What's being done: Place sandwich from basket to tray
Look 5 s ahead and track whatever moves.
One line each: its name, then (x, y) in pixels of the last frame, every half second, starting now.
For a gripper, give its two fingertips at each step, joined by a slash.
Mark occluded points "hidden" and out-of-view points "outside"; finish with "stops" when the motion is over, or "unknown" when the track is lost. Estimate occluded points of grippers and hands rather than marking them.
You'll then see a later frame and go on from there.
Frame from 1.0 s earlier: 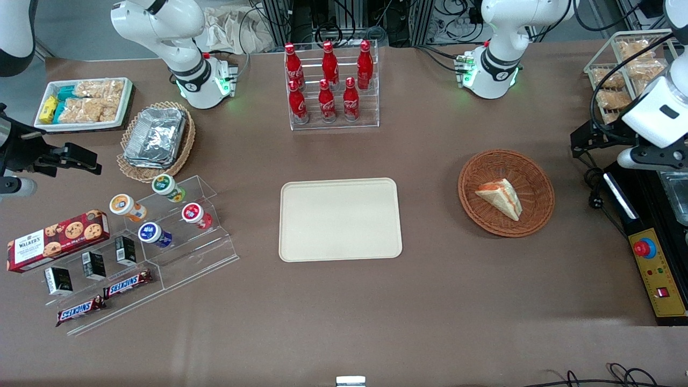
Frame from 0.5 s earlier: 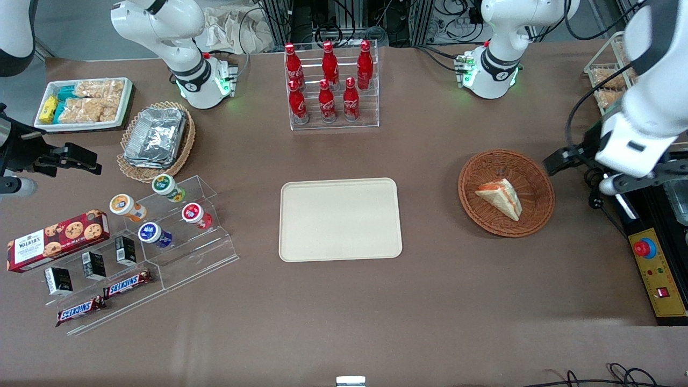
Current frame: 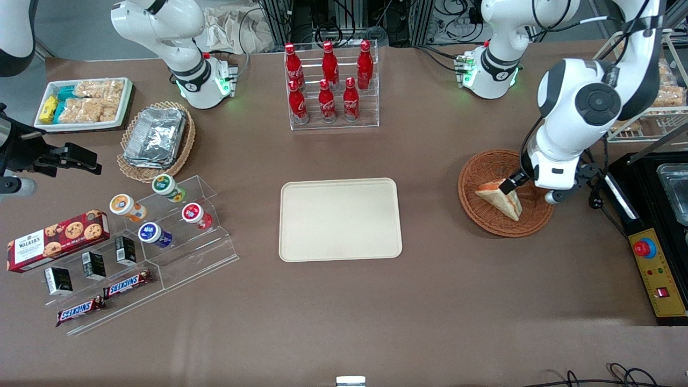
triangular sandwich: (501, 198) (501, 198) (501, 198) (501, 198) (511, 189) (508, 168) (437, 179) (388, 208) (382, 214) stops
gripper: (507, 192)/(532, 172) (512, 199)/(528, 177) (503, 207)/(516, 185) (504, 203)/(510, 193) (513, 193)/(518, 188) (510, 161)/(520, 157) (428, 167)/(438, 166) (385, 202)/(393, 202) (380, 214)/(388, 214) (372, 213)/(388, 212) (369, 223)/(400, 219)

